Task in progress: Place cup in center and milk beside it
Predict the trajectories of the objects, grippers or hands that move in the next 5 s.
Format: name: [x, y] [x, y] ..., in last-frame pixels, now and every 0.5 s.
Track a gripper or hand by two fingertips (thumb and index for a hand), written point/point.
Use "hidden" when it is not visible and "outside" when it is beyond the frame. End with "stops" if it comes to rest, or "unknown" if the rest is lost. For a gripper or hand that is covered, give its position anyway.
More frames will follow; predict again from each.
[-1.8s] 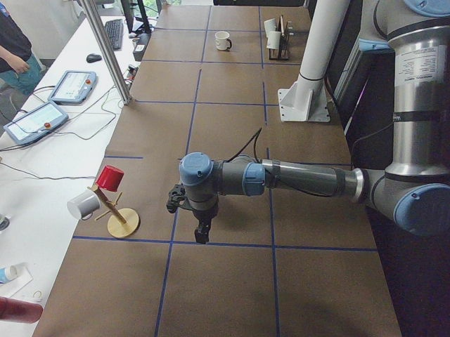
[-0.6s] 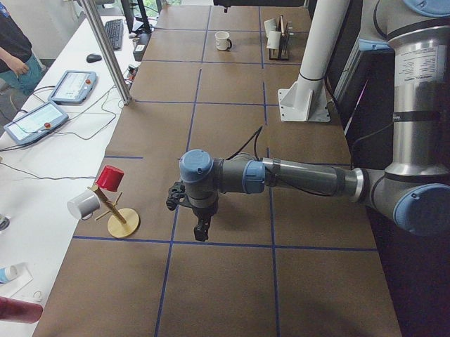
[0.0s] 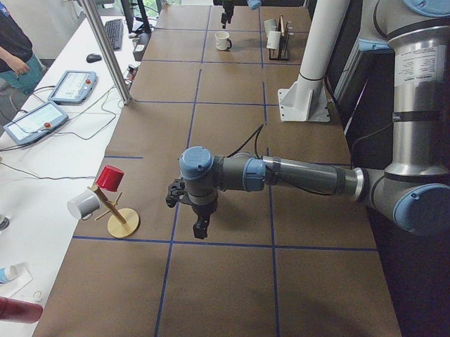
white mug with dark handle: [223, 41] [223, 41] [223, 41] [222, 42] [219, 48] [213, 61] [209, 71] [207, 79] [205, 87] stops
human hand on the left: [30, 68]/[27, 73] [28, 70]/[25, 75] [27, 71]/[24, 76] [25, 70]/[23, 75] [23, 69]/[21, 74] [20, 70]/[17, 75] [18, 71]/[15, 76] [14, 74]/[11, 78] [10, 77]/[6, 82] outside outside
human hand on the right: outside outside outside outside outside outside [32, 46]/[35, 50] [31, 39]/[35, 45] [30, 30]/[36, 39] [29, 27]/[35, 38] [27, 25]/[35, 38]
robot's right gripper: [224, 31]/[229, 26] [225, 37]/[229, 31] [224, 41]/[228, 36] [224, 40]/[225, 40] [220, 43]/[221, 43] [212, 55]/[212, 55] [207, 72]/[207, 71] [205, 82]/[205, 81] [204, 85]/[204, 85] [205, 89]/[205, 86] [198, 79]/[200, 72]

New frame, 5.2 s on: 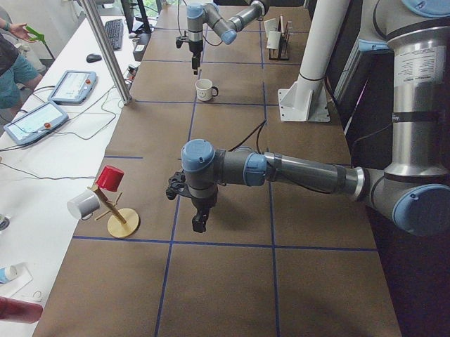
blue and white milk carton: hidden hidden hidden [200, 181] [200, 181] [200, 181] [200, 181] [200, 174] [201, 146] [201, 118] [201, 95]
robot's left gripper: [203, 230]/[212, 207] [196, 222]/[206, 200] [185, 208]/[197, 187] [177, 195]/[190, 175] [182, 181]/[191, 162] [190, 178]/[196, 160] [197, 184]/[203, 166] [198, 180]/[202, 168] [189, 153]/[192, 146] [194, 111]/[195, 104] [202, 89]/[202, 83]
robot's right gripper: [193, 70]/[196, 63] [192, 41]/[192, 34] [202, 20]/[200, 13] [222, 11]/[220, 5] [226, 7]/[225, 2] stops

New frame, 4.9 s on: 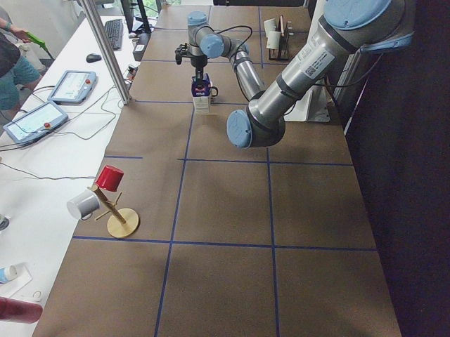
robot's left gripper: [201, 89]/[202, 84] [204, 91]/[205, 85] [204, 92]/[205, 82] [201, 82]/[204, 71] [185, 108]/[192, 96] [177, 163]/[187, 146] [205, 219]/[212, 197] [219, 239]/[225, 215] [216, 242]/[222, 219] stops

